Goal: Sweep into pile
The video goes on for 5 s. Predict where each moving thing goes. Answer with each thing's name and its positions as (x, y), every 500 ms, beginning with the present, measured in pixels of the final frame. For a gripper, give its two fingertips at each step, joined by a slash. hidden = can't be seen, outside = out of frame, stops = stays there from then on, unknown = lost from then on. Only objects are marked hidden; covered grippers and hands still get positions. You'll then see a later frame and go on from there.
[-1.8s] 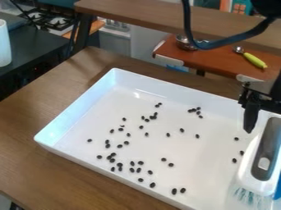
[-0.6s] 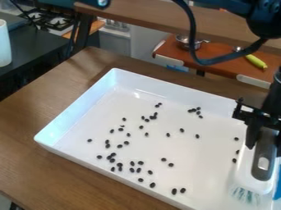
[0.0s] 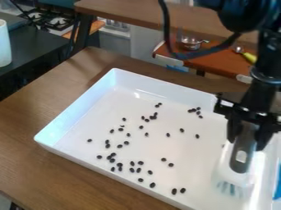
white scrub brush with gray handle: (239, 159) (207, 146) (170, 132) (147, 123) (123, 113) (145, 123) (197, 144) (242, 164) (255, 180) (266, 195) (265, 203)
black beans: (147, 146) (145, 145) (141, 144) (134, 141) (127, 139) (124, 138) stops
black robot gripper: (231, 142)/(259, 150) (198, 130)/(223, 137) (158, 117)/(180, 125) (131, 107)/(153, 112) (105, 96)/(126, 100) (126, 104)/(151, 109) (181, 124)/(210, 131) (227, 144)/(260, 152) (242, 160)/(272, 169) (255, 175)/(279, 184) (256, 183)/(279, 192)

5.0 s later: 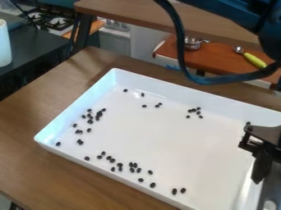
white scrub brush with gray handle: (265, 203) (248, 194) (203, 173) (157, 152) (127, 136) (121, 125) (140, 122) (197, 130) (254, 139) (252, 135) (224, 124)
black beans: (124, 138) (123, 137) (119, 135) (115, 132) (110, 130) (105, 126) (101, 124) stops
black robot gripper: (256, 183)/(279, 192) (239, 174)/(271, 184) (191, 154)/(218, 163) (143, 134)/(166, 143) (112, 117)/(132, 125) (105, 105)/(125, 111) (125, 102)/(146, 107) (185, 112)/(210, 117) (245, 122)/(274, 127) (243, 120)/(271, 124) (214, 109)/(239, 113)

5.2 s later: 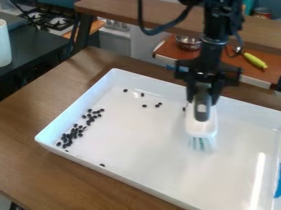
white scrub brush with gray handle: (201, 116) (174, 106) (148, 95) (135, 95) (119, 107) (113, 113) (127, 105) (162, 114) (196, 133) (201, 147) (202, 146)
black beans: (100, 123) (96, 121) (92, 119) (89, 119) (87, 120) stops
black robot gripper: (190, 102)/(213, 105) (163, 93)/(185, 95) (137, 84)/(157, 85) (124, 85)/(144, 84) (105, 97)/(127, 96) (97, 102)/(120, 101) (108, 93)/(131, 91) (143, 100)/(169, 99) (180, 116)/(208, 119) (190, 130)/(219, 136) (185, 126)/(223, 139)

